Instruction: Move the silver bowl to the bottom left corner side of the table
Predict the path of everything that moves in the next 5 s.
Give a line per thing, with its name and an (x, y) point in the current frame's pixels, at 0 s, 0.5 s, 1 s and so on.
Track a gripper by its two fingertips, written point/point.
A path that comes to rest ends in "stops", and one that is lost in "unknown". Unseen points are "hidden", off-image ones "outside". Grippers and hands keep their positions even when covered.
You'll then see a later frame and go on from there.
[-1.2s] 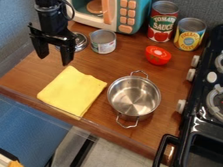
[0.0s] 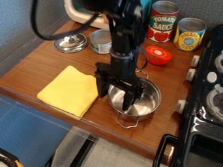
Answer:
silver pot with two handles: (134, 99) (138, 100) (138, 107) (138, 107) (138, 107) (138, 107) (138, 107) (139, 112) (137, 102) (119, 68) (72, 48)
black robot gripper: (102, 97)/(126, 109) (107, 100)/(124, 111) (103, 82)/(108, 84) (95, 77)/(107, 81) (86, 71)/(105, 78) (94, 79)/(116, 89) (103, 97)/(122, 109) (110, 107)/(121, 116) (110, 100)/(115, 103) (93, 73)/(97, 73) (49, 51)/(53, 52)

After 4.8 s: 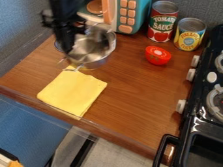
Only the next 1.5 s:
silver pot with two handles: (89, 48) (52, 50) (35, 59) (32, 66)
black robot gripper: (64, 51)/(68, 53) (31, 53)/(35, 54) (15, 63)/(18, 63) (10, 69)/(14, 70)

